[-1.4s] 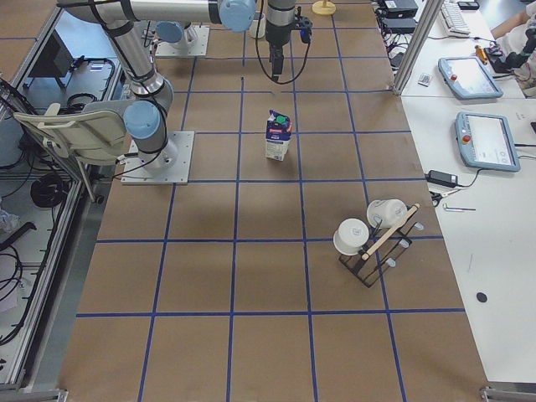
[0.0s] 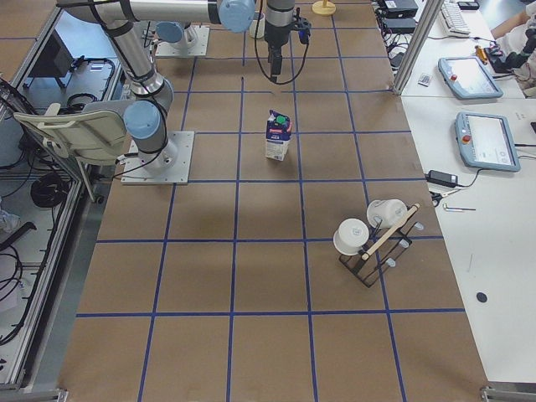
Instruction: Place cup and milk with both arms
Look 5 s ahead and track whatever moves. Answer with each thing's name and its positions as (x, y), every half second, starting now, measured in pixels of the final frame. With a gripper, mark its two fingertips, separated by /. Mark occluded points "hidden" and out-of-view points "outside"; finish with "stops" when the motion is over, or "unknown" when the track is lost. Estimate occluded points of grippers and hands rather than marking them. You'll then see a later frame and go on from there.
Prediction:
left gripper: outside outside outside outside outside (251, 26)/(254, 25) (259, 24)/(261, 23) (266, 23)/(268, 22) (274, 31)/(277, 30) outside outside
right gripper: (274, 81)/(274, 74) (277, 84)/(277, 76) (280, 86)/(280, 79) (281, 97)/(281, 89) (281, 111)/(281, 103) (281, 123)/(280, 115) (280, 127)/(280, 119) (279, 130)/(279, 122) (279, 129)/(279, 123) (280, 127)/(280, 121) (282, 124)/(282, 118)

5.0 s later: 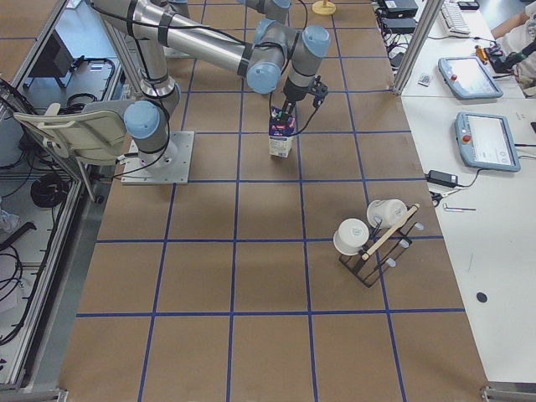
blue and white milk carton: (281, 133) (280, 120) (279, 108) (278, 99) (275, 94) (274, 92) stops
right gripper: (282, 124)/(282, 118) (281, 110)/(281, 104) (280, 96)/(280, 91) (279, 86)/(279, 81) (277, 81)/(277, 76) (275, 78)/(275, 73) (274, 77)/(274, 72) (275, 78)/(275, 71) (284, 76)/(284, 69) (292, 75)/(292, 68) (295, 74)/(295, 67)

